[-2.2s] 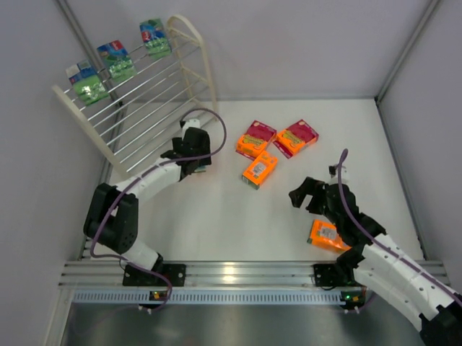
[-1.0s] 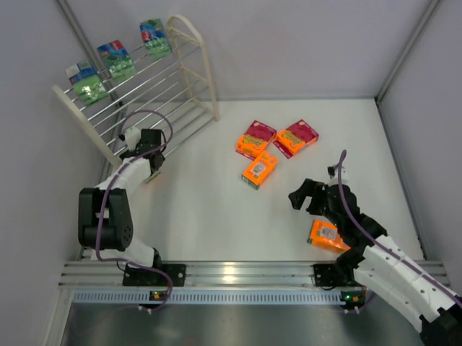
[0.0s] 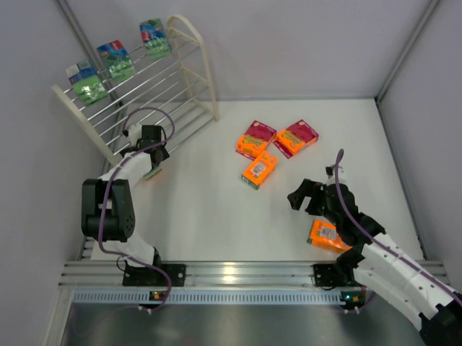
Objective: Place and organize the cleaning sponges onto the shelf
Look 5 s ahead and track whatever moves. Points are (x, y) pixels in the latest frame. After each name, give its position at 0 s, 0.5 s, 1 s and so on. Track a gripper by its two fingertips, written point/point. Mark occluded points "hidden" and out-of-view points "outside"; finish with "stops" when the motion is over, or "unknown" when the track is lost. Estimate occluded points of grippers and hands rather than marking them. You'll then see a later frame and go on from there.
robot's left gripper: (138, 170)/(158, 158) (138, 174)/(158, 161) (140, 176)/(157, 165) (138, 174)/(155, 163) (141, 165)/(162, 152) (203, 159)/(227, 161) (237, 162)/(256, 172) (248, 167)/(266, 179) (251, 168)/(268, 179) (252, 169)/(267, 178) (252, 174)/(265, 186)
robot's right gripper: (289, 195)/(310, 199) (288, 195)/(309, 198) (288, 195)/(309, 198) (288, 194)/(309, 197) (289, 194)/(309, 198) (298, 184)/(320, 191) (295, 174)/(316, 182) (299, 180)/(318, 191) (299, 183)/(318, 195) (291, 183)/(308, 193) (284, 164)/(303, 172)

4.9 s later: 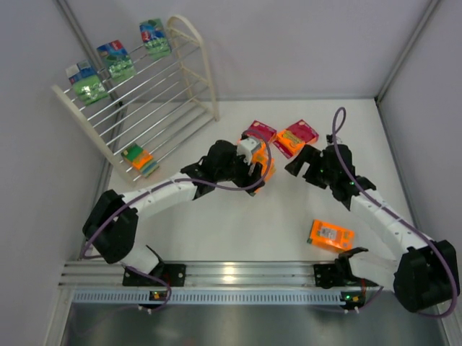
yellow-topped multicolor sponge pack with orange sleeve: (259, 176) (258, 182) (260, 192) (261, 190) (261, 195) (261, 201) (261, 203) (262, 204) (259, 199) (237, 172) (206, 155)
robot's left gripper: (252, 172)/(265, 184) (251, 179)/(263, 191) (254, 180)/(266, 193) (255, 179)/(268, 192) (256, 184)/(269, 200) (252, 190)/(265, 206) (243, 194)/(260, 209) (249, 201)/(266, 216) (246, 202)/(260, 213) (221, 174)/(239, 177) (188, 152)/(205, 148)
robot's right gripper: (287, 166)/(305, 175) (267, 167)/(287, 171) (255, 172)/(274, 175) (265, 176)/(285, 182) (282, 179)/(303, 187) (282, 181)/(303, 189) (282, 183)/(303, 192) (284, 184)/(305, 193) (287, 185)/(308, 195) (287, 188)/(307, 196) (286, 190)/(307, 199)

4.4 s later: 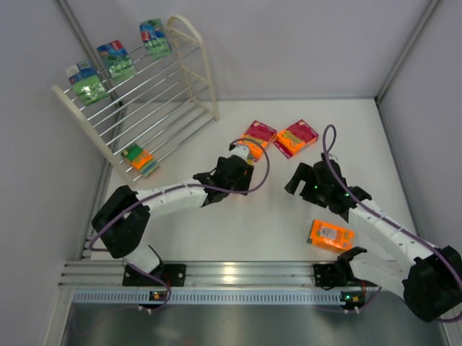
yellow-topped multicolor sponge pack with orange sleeve: (241, 174) (210, 157) (180, 140) (176, 139) (170, 140) stops
robot's left gripper: (228, 178)/(246, 183) (191, 153)/(209, 149) (174, 151)/(190, 143) (169, 151)/(183, 142) (167, 150)/(180, 141) (166, 150)/(183, 139) (168, 150)/(187, 138) (222, 156)/(246, 156) (239, 180)/(261, 185) (238, 184)/(260, 189) (236, 183)/(258, 188)
robot's right gripper: (287, 187)/(308, 196) (286, 190)/(307, 199) (286, 189)/(307, 198) (286, 189)/(307, 197) (286, 189)/(307, 197) (286, 188)/(307, 196) (296, 184)/(317, 194) (326, 198)/(347, 214) (339, 209)/(357, 231) (322, 211)/(342, 229) (304, 203)/(319, 220)

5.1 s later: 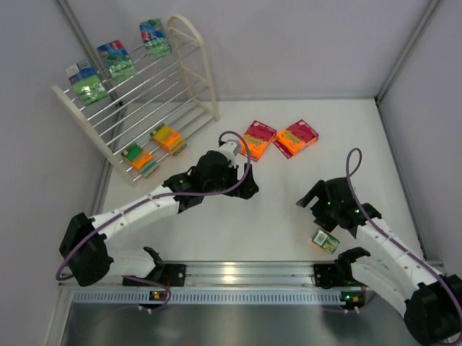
green-topped multicolor sponge pack with orange sleeve: (325, 241) (316, 245) (307, 248) (301, 249) (284, 242) (262, 212) (250, 182) (240, 178) stops
robot's left gripper: (237, 184)/(258, 189) (236, 187)/(257, 192) (235, 191)/(256, 196) (234, 192)/(255, 197) (231, 191)/(252, 195) (210, 186)/(233, 185) (197, 183)/(218, 177) (199, 185)/(221, 182) (214, 173)/(236, 170) (215, 165)/(237, 161) (218, 154)/(236, 154)
robot's right gripper: (298, 203)/(314, 219) (307, 156)/(329, 171) (308, 216)/(331, 229) (288, 233)/(312, 243) (274, 233)/(287, 236) (256, 194)/(268, 198) (243, 169)/(258, 168) (245, 162)/(264, 159) (269, 174)/(291, 179) (275, 187)/(297, 192) (266, 192)/(288, 196)

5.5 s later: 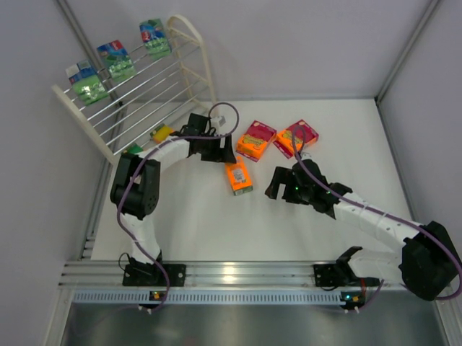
green-topped multicolor sponge pack with orange sleeve: (239, 176) (240, 176) (244, 177) (204, 141) hidden (227, 192) stops
robot's left gripper: (221, 161)/(237, 162) (229, 163)/(238, 164) (233, 161)/(233, 161) (206, 132)/(206, 132) (226, 166)/(226, 166) (237, 188)/(253, 202) (210, 179)/(234, 181) (202, 192)/(223, 180) (216, 192)/(235, 177) (222, 198)/(239, 181) (225, 195)/(240, 177)
robot's right gripper: (267, 192)/(288, 195) (268, 191)/(290, 195) (270, 190)/(291, 194) (281, 182)/(302, 190) (288, 186)/(309, 196) (289, 188)/(312, 195) (268, 188)/(287, 181) (253, 186)/(270, 171) (269, 187)/(291, 179) (276, 195)/(298, 188) (277, 198)/(298, 191)

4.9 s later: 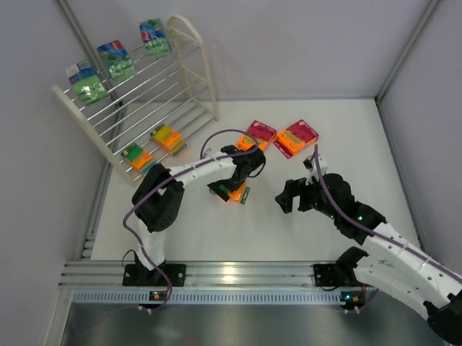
green-topped multicolor sponge pack with orange sleeve: (230, 190) (230, 190) (227, 177) (212, 148) (205, 137) (201, 127) (196, 124) stops
robot's left gripper: (224, 196)/(239, 178) (224, 197)/(237, 181) (216, 177)/(231, 168) (204, 150)/(218, 142) (199, 139)/(213, 130) (196, 129)/(209, 121) (190, 126)/(203, 118) (189, 125)/(204, 117) (188, 127)/(207, 118) (193, 134)/(210, 124) (193, 129)/(207, 122)
robot's right gripper: (276, 197)/(298, 190) (281, 204)/(302, 198) (283, 205)/(305, 202) (281, 205)/(304, 205) stops

